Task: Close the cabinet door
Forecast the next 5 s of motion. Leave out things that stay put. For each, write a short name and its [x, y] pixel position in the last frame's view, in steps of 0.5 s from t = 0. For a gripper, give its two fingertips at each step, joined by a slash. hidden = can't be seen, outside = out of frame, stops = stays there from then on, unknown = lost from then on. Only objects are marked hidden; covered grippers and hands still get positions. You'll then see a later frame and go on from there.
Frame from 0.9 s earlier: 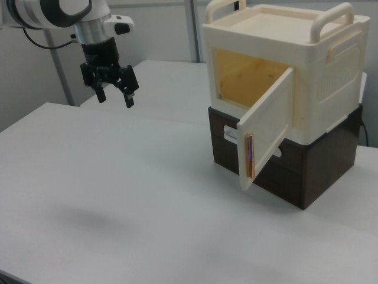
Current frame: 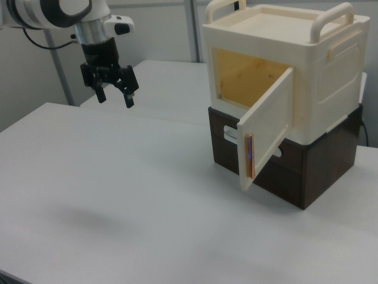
cream cabinet door with copper handle: [268, 124] [268, 124] [268, 124] [268, 124] [268, 124] [268, 124] [268, 124] [268, 124] [264, 123] [256, 121] [242, 104]
gripper: [130, 106]/[105, 102] [131, 106]/[105, 101] [140, 100]/[113, 96] [163, 103]/[149, 101] [199, 82]/[199, 82] [242, 83]/[242, 82] [260, 89]/[260, 88] [269, 113]/[269, 113] [270, 130]/[270, 130] [251, 121]/[251, 120] [222, 105]/[222, 105]

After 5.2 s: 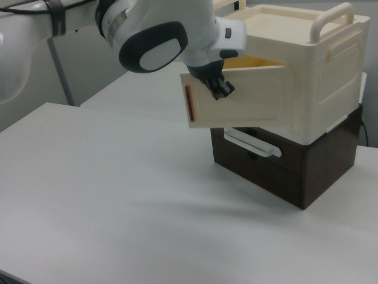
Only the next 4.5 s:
cream cabinet door with copper handle: [236, 98] [244, 92] [252, 87] stops
gripper: [219, 97]/[219, 97] [234, 80]/[234, 80] [249, 82]/[249, 82] [250, 81]/[250, 81] [232, 98]/[232, 98] [184, 112]/[184, 112] [136, 103]/[136, 103] [124, 104]/[124, 104] [136, 108]/[131, 107] [146, 105]/[119, 99]

